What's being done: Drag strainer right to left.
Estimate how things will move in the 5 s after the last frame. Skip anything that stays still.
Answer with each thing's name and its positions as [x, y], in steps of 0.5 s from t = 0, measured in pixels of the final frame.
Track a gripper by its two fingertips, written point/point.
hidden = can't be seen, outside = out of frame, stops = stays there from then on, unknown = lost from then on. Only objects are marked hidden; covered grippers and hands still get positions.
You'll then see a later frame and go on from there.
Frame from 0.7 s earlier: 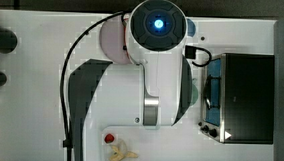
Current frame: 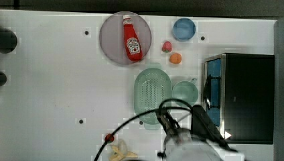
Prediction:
green oval strainer: [153, 96] [153, 96] [153, 96] [153, 96] [149, 95] [140, 93] [126, 93] [114, 94] [102, 95] [88, 93] [75, 92]
gripper: [183, 144]/[165, 116] [158, 118]/[147, 98] [146, 107]/[141, 88] [144, 100]/[142, 83] [139, 108]/[137, 90] [129, 104]/[128, 87] [114, 104]/[112, 86] [102, 104]/[102, 86] [91, 104]/[91, 86] [75, 102]/[76, 84] [62, 98]/[63, 80]

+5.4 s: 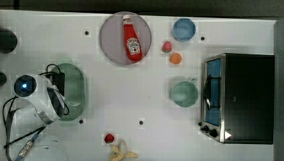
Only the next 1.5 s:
green oval strainer: [67, 92] [55, 95] [57, 94] [59, 94]
gripper: [58, 100]/[58, 82] [52, 104]/[52, 86] [48, 102]/[49, 84] [56, 106]/[53, 86]

